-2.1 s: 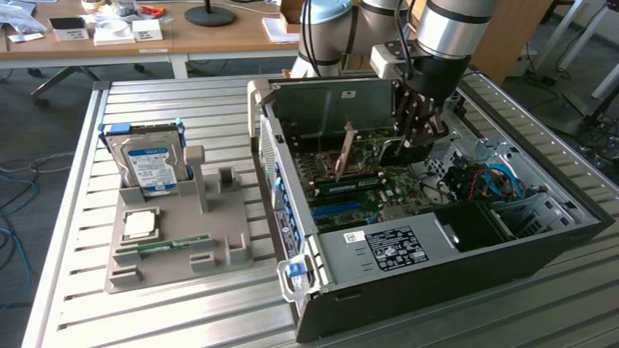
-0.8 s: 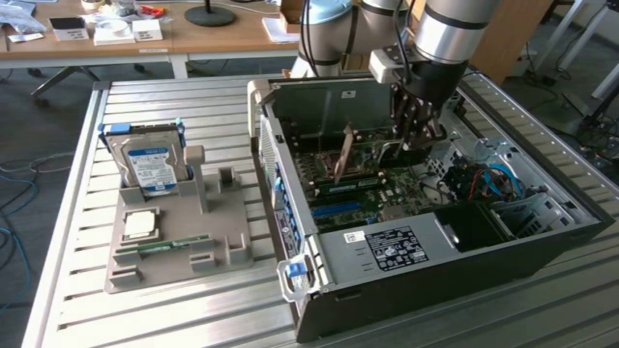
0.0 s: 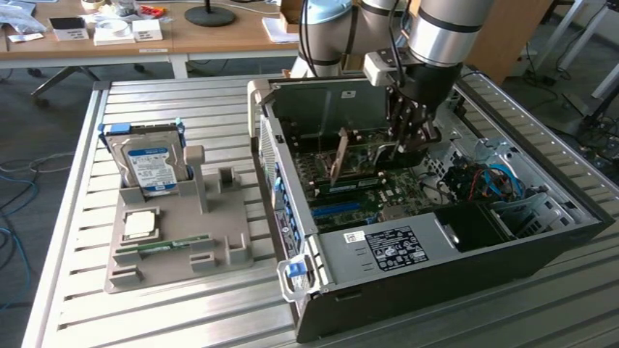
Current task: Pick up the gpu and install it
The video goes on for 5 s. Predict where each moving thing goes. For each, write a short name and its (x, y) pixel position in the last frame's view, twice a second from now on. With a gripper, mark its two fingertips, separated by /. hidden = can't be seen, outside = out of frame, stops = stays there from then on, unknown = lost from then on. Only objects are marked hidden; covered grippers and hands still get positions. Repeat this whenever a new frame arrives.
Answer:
graphics card with metal bracket: (381, 158) (379, 160) (377, 163) (374, 166) (371, 168) (367, 172) (363, 174) (361, 175) (360, 176) stops
gripper: (393, 151)/(397, 158) (392, 154)/(396, 161) (390, 158)/(394, 165) (387, 160)/(391, 167) (384, 162)/(388, 170) (380, 164)/(384, 172) (375, 167)/(379, 175) (375, 167)/(379, 175) (374, 170)/(377, 177) stops

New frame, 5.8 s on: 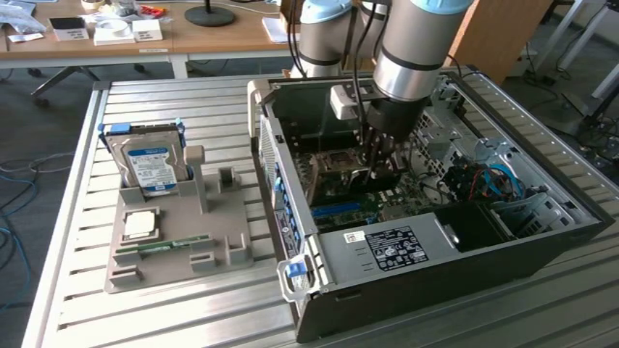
graphics card with metal bracket: (355, 183) (353, 183) (352, 184) (351, 185) (349, 186) (348, 186) stops
gripper: (367, 175)/(371, 183) (364, 177)/(367, 185) (361, 178)/(364, 186) (360, 179)/(363, 187) (360, 179)/(363, 187) (358, 180)/(362, 187) (358, 181)/(361, 189) (356, 181)/(359, 189) stops

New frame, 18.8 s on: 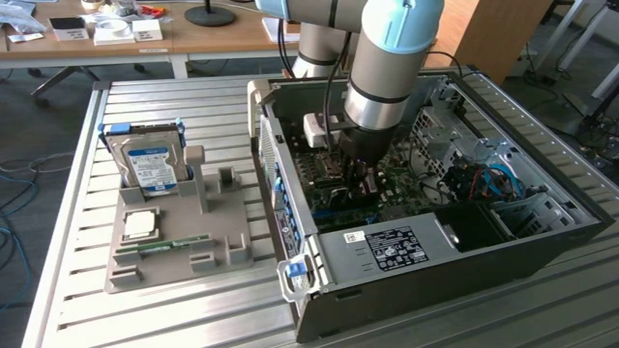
gripper: (345, 194)/(348, 202) (345, 194)/(348, 203) (344, 188)/(351, 207) (343, 187)/(351, 209) (344, 184)/(352, 207) (345, 178)/(354, 200) (347, 172)/(356, 194) (349, 166)/(358, 188) (350, 160)/(360, 183) stops

